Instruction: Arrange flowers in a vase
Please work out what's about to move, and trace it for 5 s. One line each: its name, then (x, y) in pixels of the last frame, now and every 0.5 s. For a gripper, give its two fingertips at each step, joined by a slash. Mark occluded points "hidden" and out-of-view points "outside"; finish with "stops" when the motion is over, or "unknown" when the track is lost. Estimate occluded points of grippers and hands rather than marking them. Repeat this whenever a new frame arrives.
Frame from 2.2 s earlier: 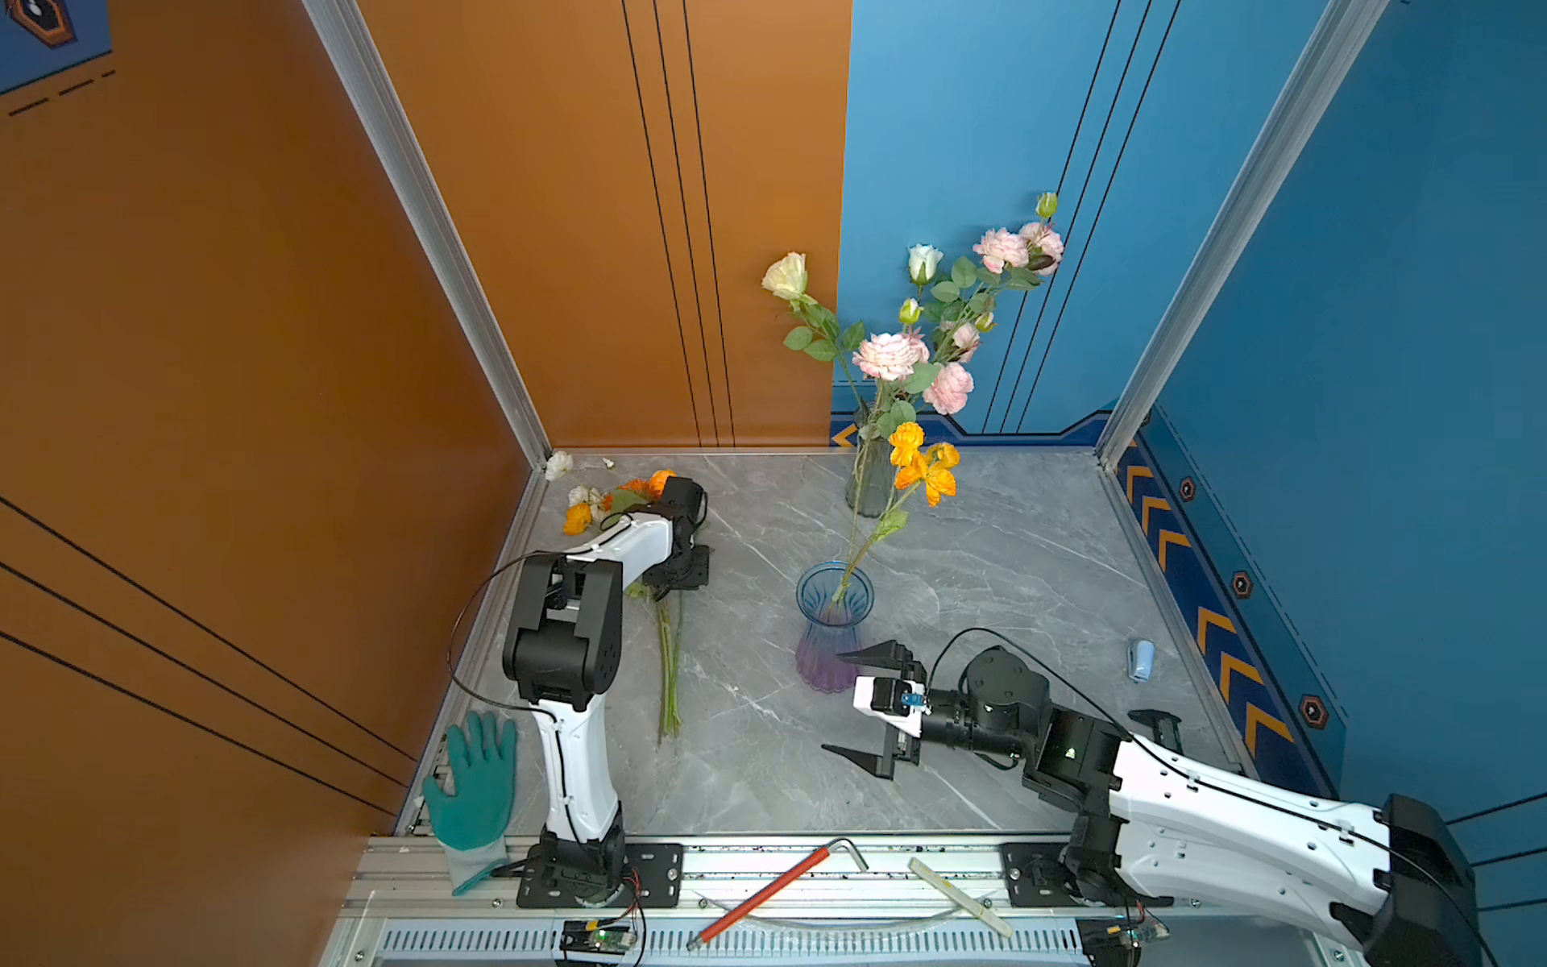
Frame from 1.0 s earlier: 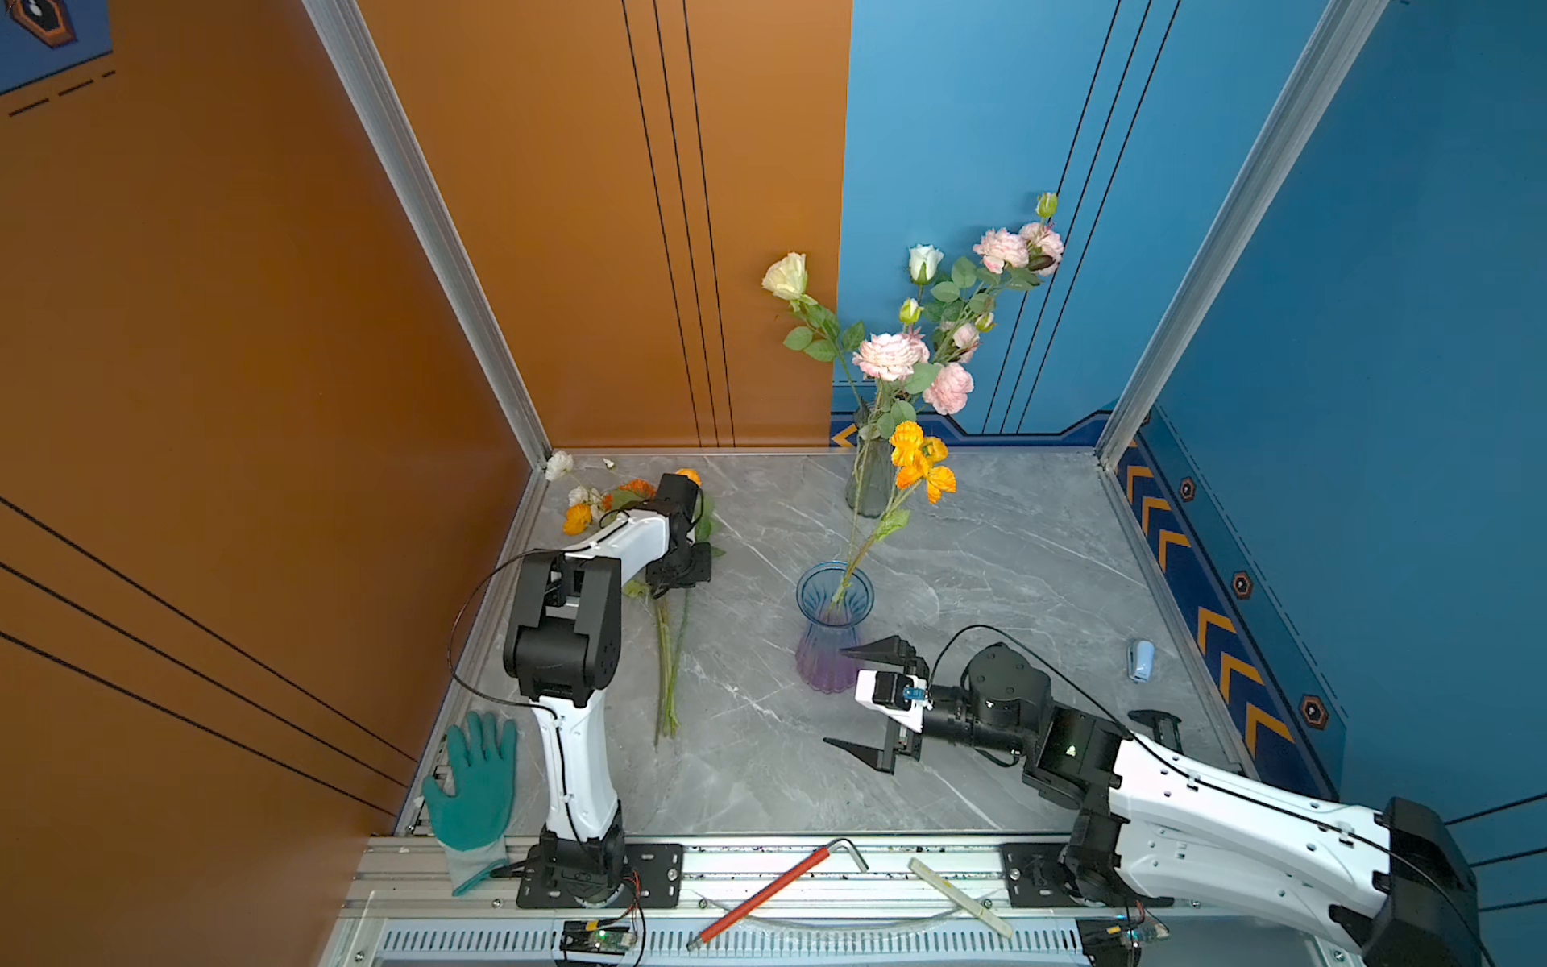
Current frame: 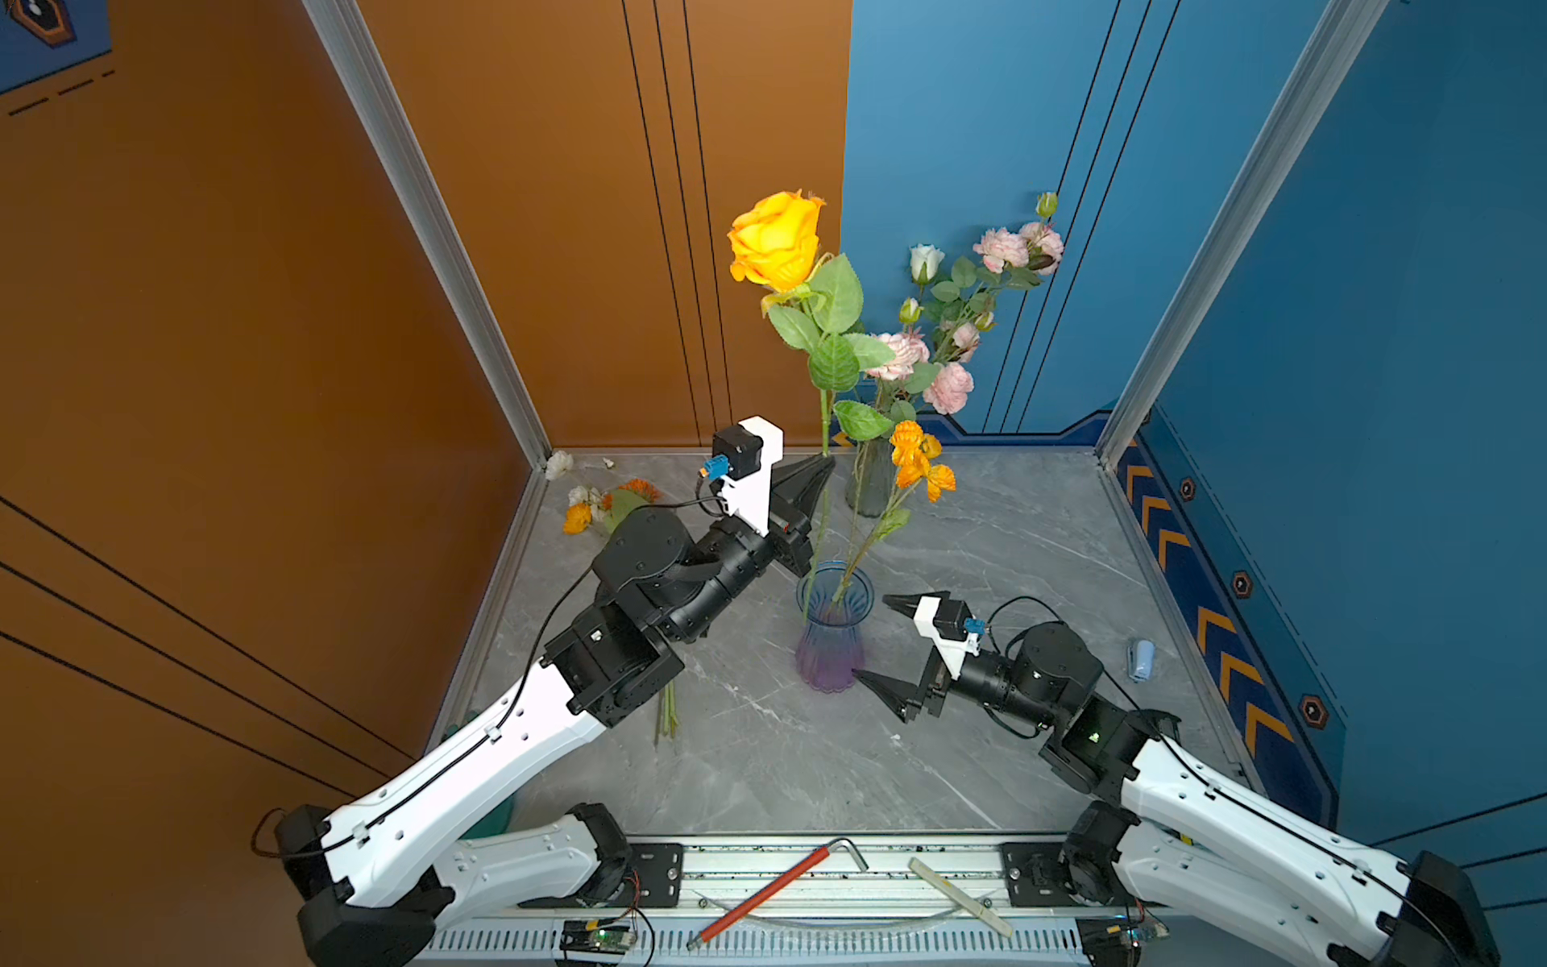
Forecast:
yellow rose: (810, 346) (842, 374) (854, 451) (817, 461) stops
orange gerbera: (648, 556) (648, 556) (648, 556) (648, 556) (648, 556) (648, 556) (650, 556) (652, 550) (639, 462) (722, 406) (748, 388)
robot's left gripper: (827, 458)/(830, 459) (855, 457)/(859, 459) (859, 538)/(862, 539) (815, 564)/(840, 579) (634, 516)/(677, 512) (631, 569)/(651, 564) (637, 575)/(652, 571) (651, 575)/(654, 574) (658, 510)/(660, 510) (754, 468)/(756, 469) (785, 435)/(788, 436)

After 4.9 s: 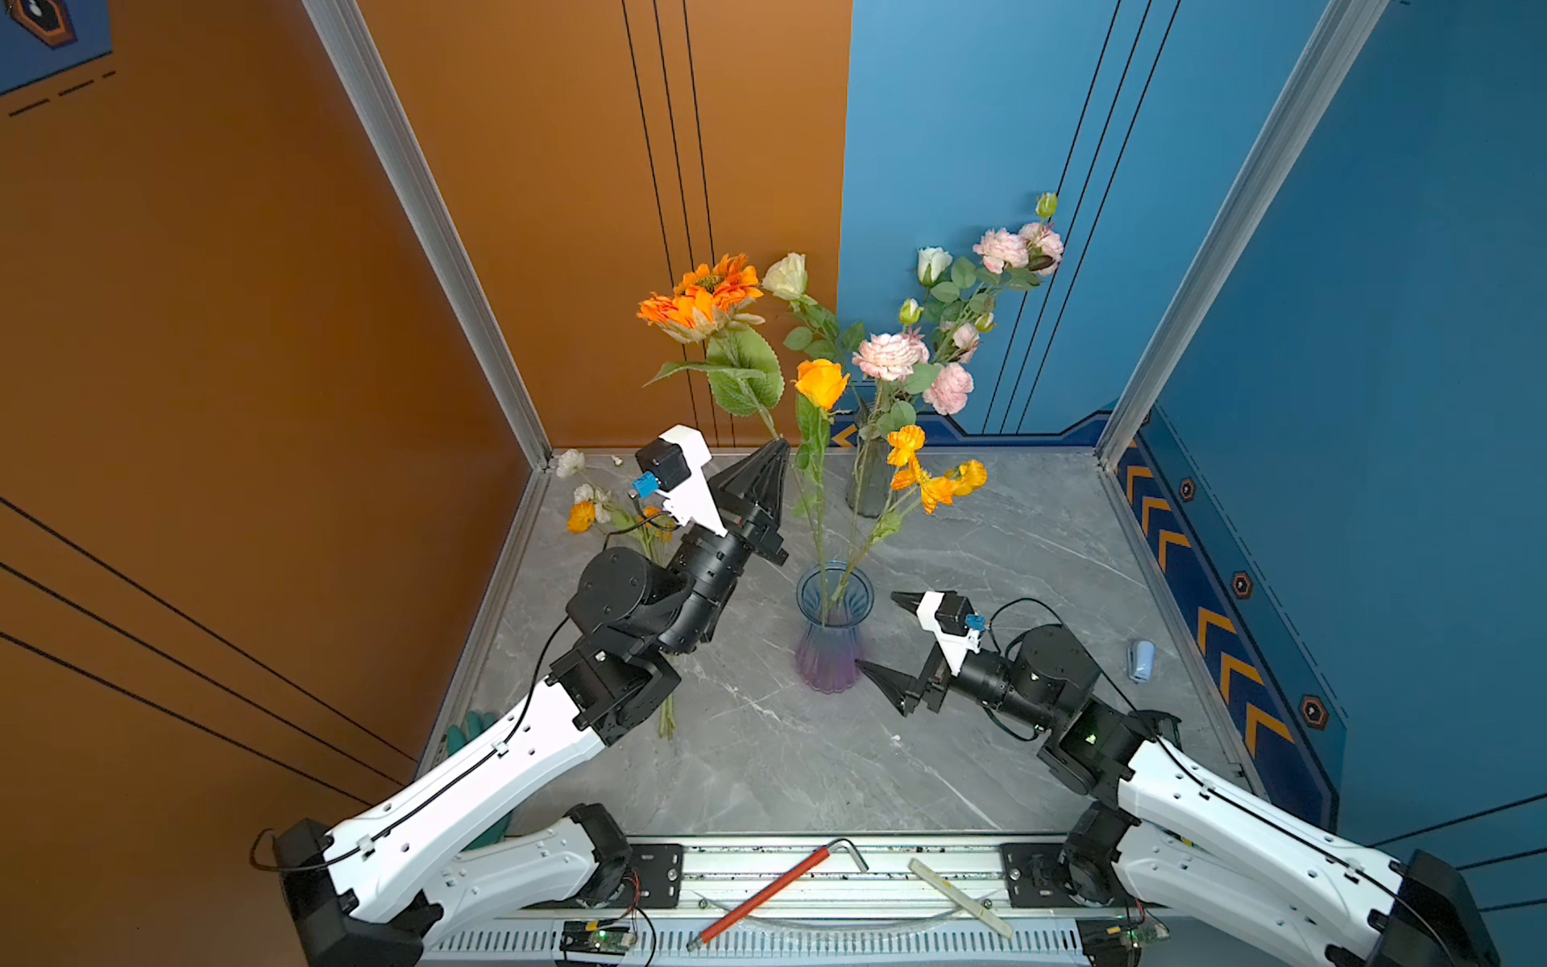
orange gerbera: (737, 377) (788, 430) (813, 480) (797, 489) (781, 476) stops
orange poppy spray: (638, 571) (638, 571) (638, 571) (638, 571) (638, 571) (638, 571) (637, 573) (636, 578) (629, 546) (649, 550) (662, 518)
white poppy spray: (624, 556) (624, 556) (624, 556) (624, 556) (624, 556) (624, 556) (623, 559) (621, 563) (619, 542) (619, 554) (635, 516)
robot's left gripper: (784, 443)/(786, 443) (798, 448)/(801, 449) (837, 544)/(847, 548) (721, 523)/(759, 528) (619, 598)/(638, 589) (657, 616)/(673, 611) (657, 634)/(667, 632) (659, 628)/(663, 627) (642, 598)/(647, 598) (633, 590)/(637, 589) (649, 592)/(653, 591)
robot's right gripper: (857, 661)/(891, 598) (858, 659)/(892, 595) (857, 659)/(892, 595) (856, 661)/(890, 597) (835, 696)/(863, 623) (835, 695)/(864, 622) (836, 694)/(865, 622) (837, 693)/(866, 620) (837, 693)/(866, 620) (837, 693)/(866, 620) (793, 722)/(819, 639)

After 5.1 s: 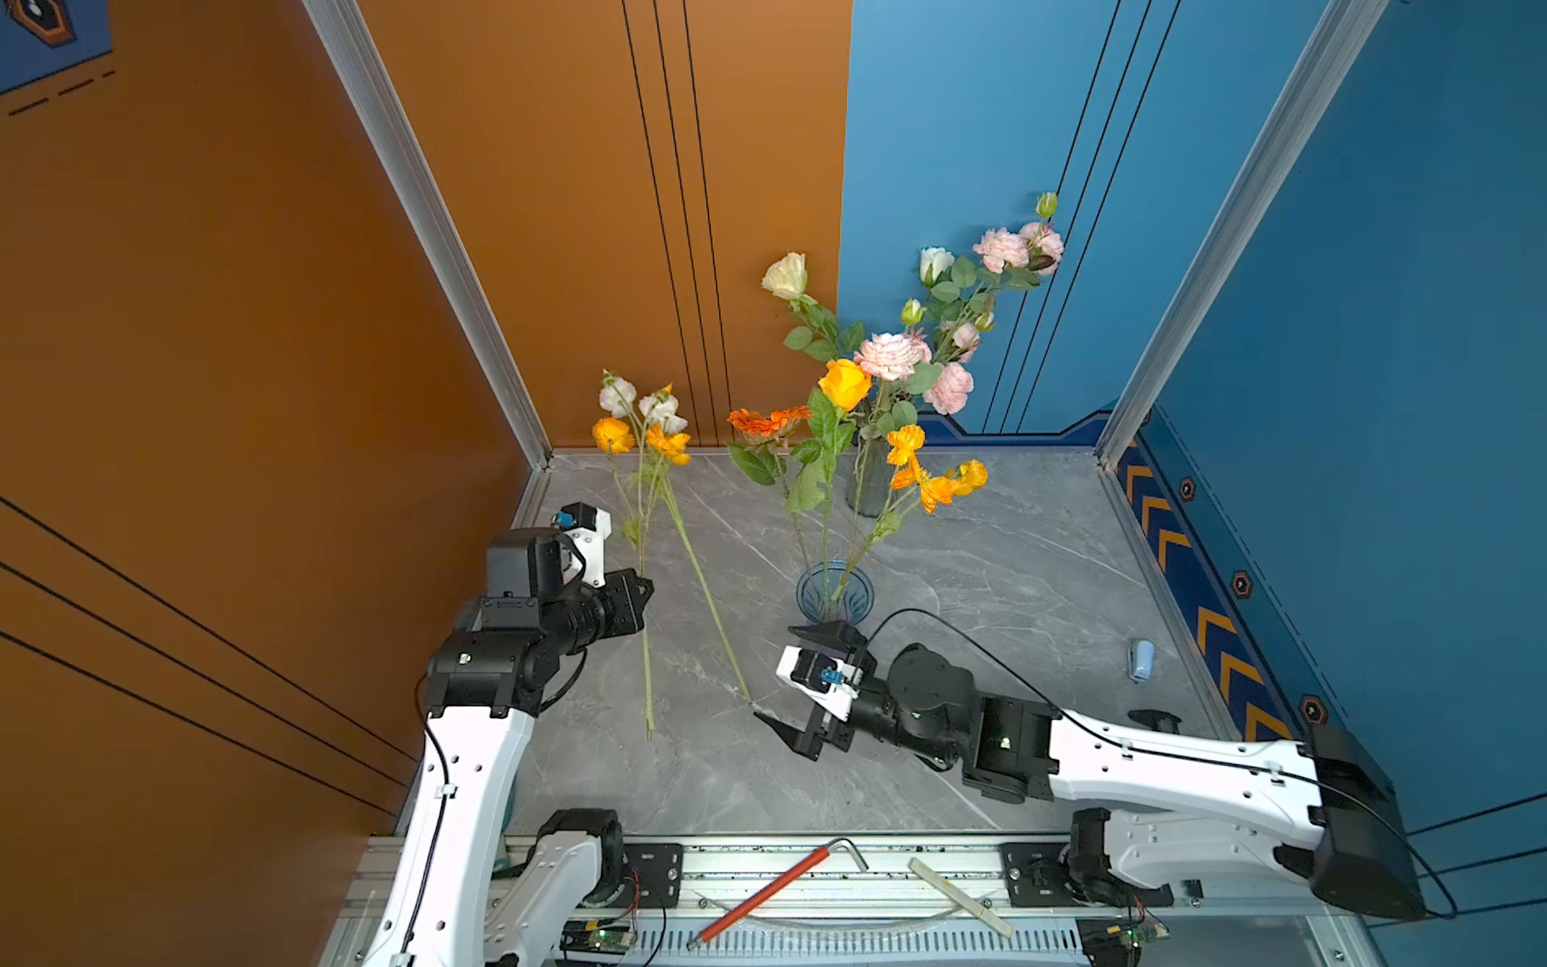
orange poppy spray: (665, 505) (616, 490) (557, 352) (867, 354) (920, 406) (893, 465) (877, 491) stops
white poppy spray: (641, 500) (611, 549) (617, 577) (615, 576) (614, 575) (614, 575) (614, 575) (614, 575) (614, 575) (614, 575) (613, 561)
robot's left gripper: (646, 587)/(650, 586) (630, 590)/(634, 589) (619, 503)/(623, 503) (859, 505)/(863, 509) (873, 539)/(877, 543) (840, 574)/(849, 582) (798, 565)/(827, 587) (597, 601)/(635, 586) (610, 646)/(640, 625) (618, 636)/(639, 619) (631, 621)/(633, 620)
robot's right gripper: (758, 711)/(791, 632) (675, 672)/(715, 616) (773, 683)/(811, 600) (953, 571)/(1004, 542) (923, 624)/(953, 580) (891, 651)/(923, 598) (891, 647)/(925, 596) (881, 662)/(916, 608) stops

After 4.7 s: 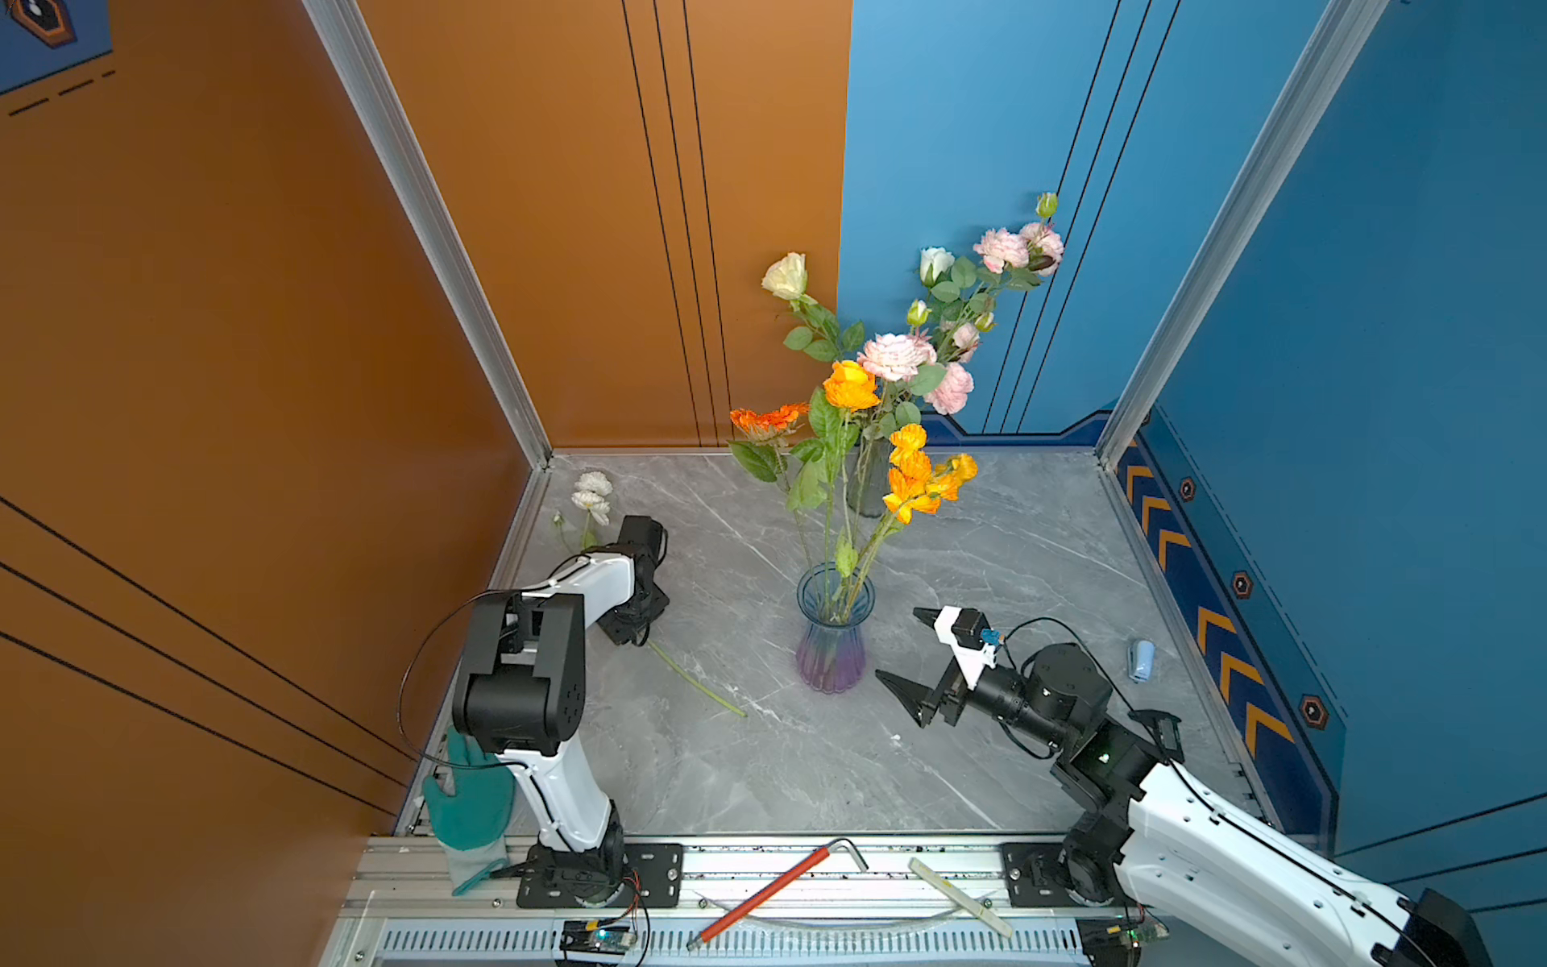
white poppy spray: (614, 575) (612, 551) (570, 349) (671, 273) (837, 322) (884, 408) (893, 486) (931, 510) (962, 487) stops
robot's left gripper: (622, 632)/(639, 619) (621, 594)/(623, 592) (603, 482)/(606, 481) (721, 438)/(725, 438) (814, 447)/(818, 449) (825, 514)/(828, 516) (830, 558)/(839, 563) (792, 569)/(821, 586) (721, 546)/(784, 592) (712, 548)/(760, 606) (714, 550)/(762, 608)
robot's right gripper: (878, 672)/(914, 614) (879, 673)/(915, 615) (883, 667)/(921, 610) (876, 676)/(910, 618) (872, 693)/(901, 626) (870, 693)/(899, 628) (869, 694)/(898, 628) (869, 693)/(898, 628) (865, 677)/(900, 618) (846, 666)/(882, 611) (820, 640)/(858, 591)

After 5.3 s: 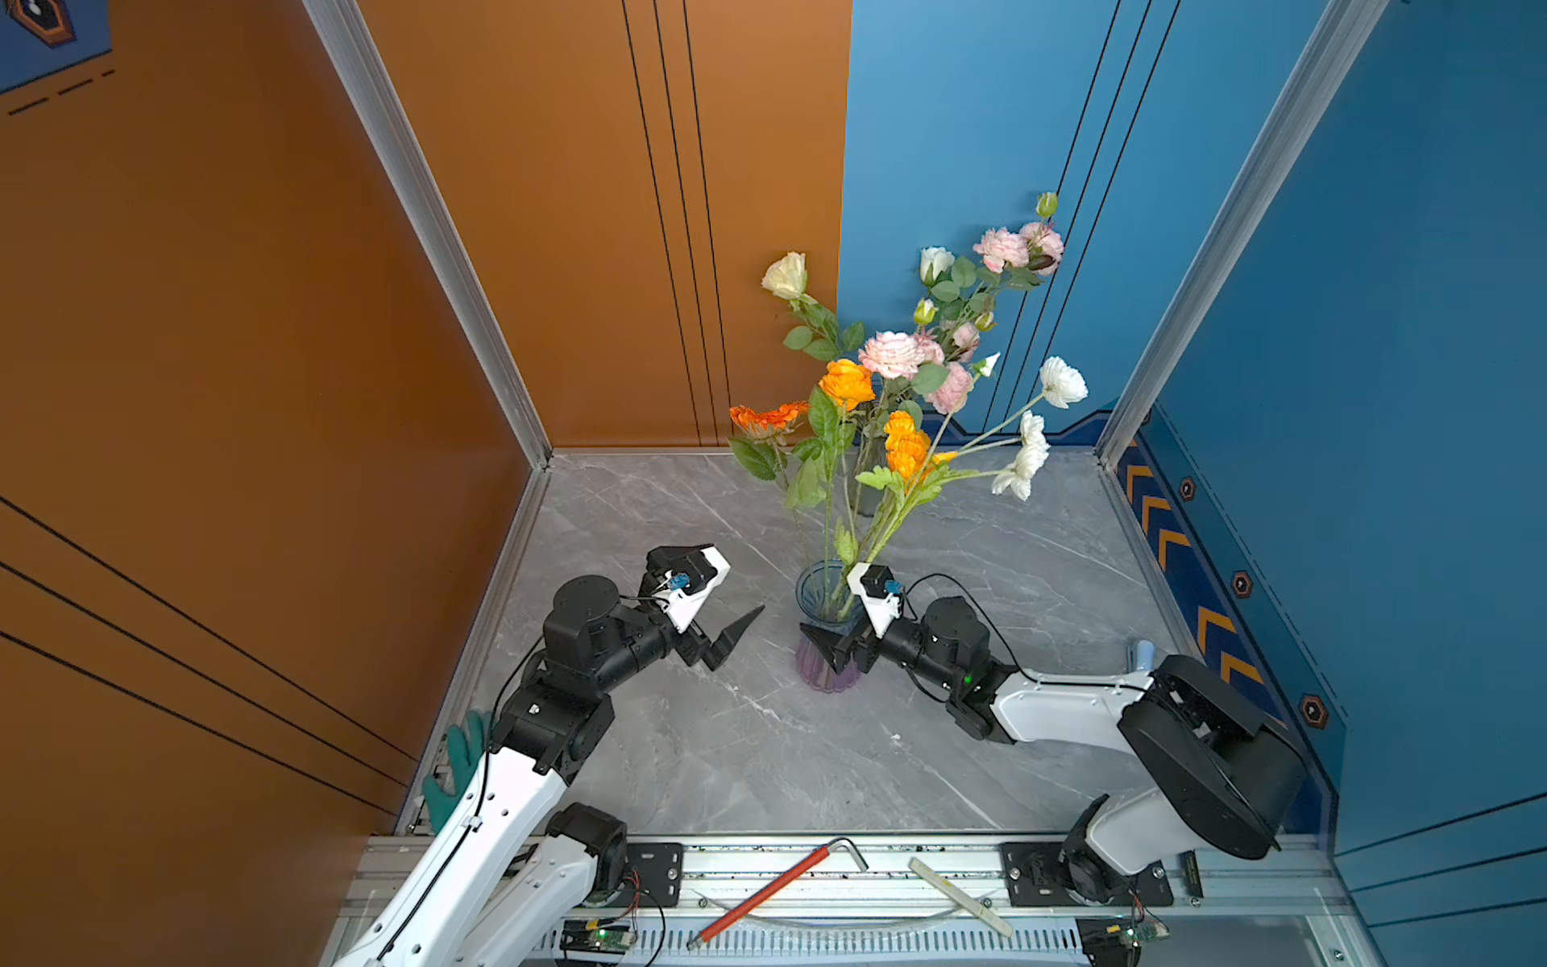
yellow rose: (829, 450) (827, 440) (853, 427) (880, 413) (963, 382) (1047, 351) (1089, 333) (1073, 339) (1052, 341) (1035, 338) (1032, 341)
orange gerbera: (781, 471) (783, 459) (811, 456) (839, 452) (923, 411) (1008, 369) (1039, 343) (1028, 346) (1017, 350) stops
orange poppy spray: (873, 474) (870, 467) (909, 456) (948, 445) (1021, 407) (1095, 368) (1127, 366) (1117, 376) (1101, 373) (1089, 370) (1086, 370)
white poppy spray: (952, 471) (950, 467) (996, 444) (1042, 421) (1138, 435) (1235, 449) (1255, 446) (1218, 440) (1194, 436) (1181, 429) (1180, 422)
blue-purple glass vase: (832, 629) (824, 624) (867, 614) (909, 604) (962, 567) (1016, 530) (1028, 500) (1014, 494) (1004, 493) stops
orange poppy spray: (894, 493) (892, 486) (933, 473) (974, 459) (1051, 437) (1127, 415) (1152, 400) (1134, 402) (1115, 402) stops
pink peony stem: (892, 409) (885, 406) (906, 387) (928, 367) (1012, 340) (1095, 313) (1175, 320) (1187, 338) (1159, 336) (1146, 337) (1139, 334)
robot's right gripper: (802, 625)/(840, 578) (801, 616)/(827, 583) (813, 628)/(840, 593) (885, 590)/(919, 561) (988, 550)/(1035, 536) (1007, 500)/(1052, 496) (1024, 464)/(1066, 466) (1011, 459)/(1051, 460) (997, 460)/(1036, 459) (983, 449)/(1042, 448) (991, 468)/(1053, 468)

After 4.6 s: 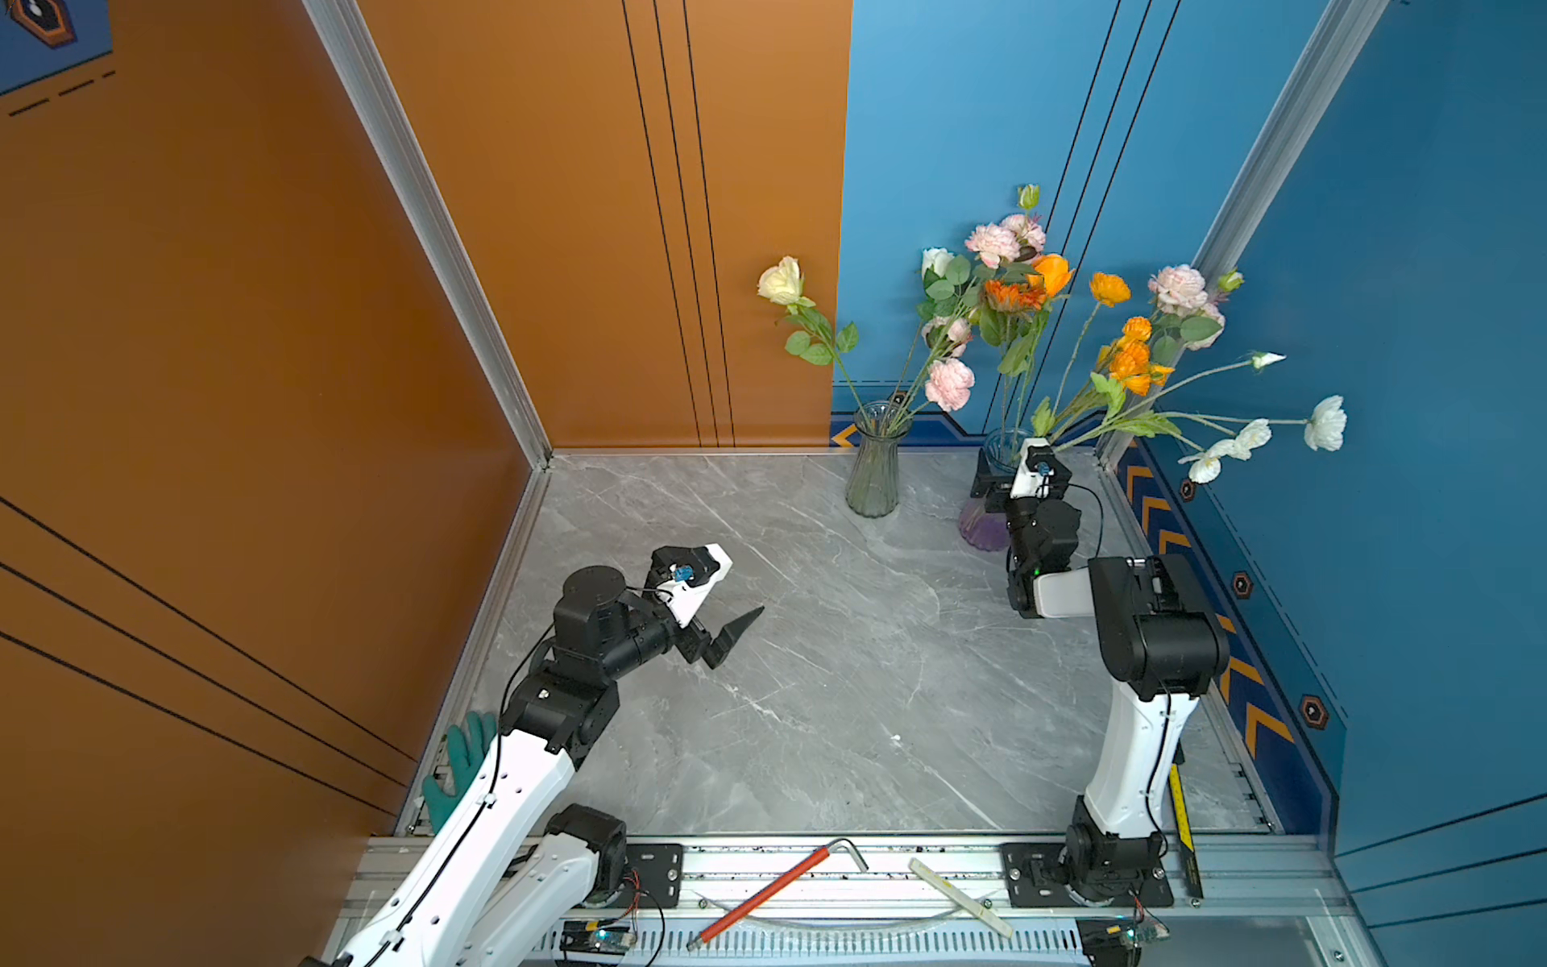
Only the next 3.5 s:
robot's left gripper: (715, 552)/(760, 608) (715, 552)/(760, 608) (715, 552)/(760, 609) (666, 539)/(724, 575) (621, 553)/(683, 567) (605, 576)/(667, 579) (619, 599)/(678, 603) (604, 582)/(664, 579)
robot's right gripper: (983, 449)/(1043, 448) (992, 473)/(1054, 473) (987, 525)/(1051, 524) (1018, 593)/(1089, 594) (1051, 615)/(1112, 639) (1016, 609)/(1078, 621) (990, 595)/(1052, 594) (1003, 572)/(1064, 576)

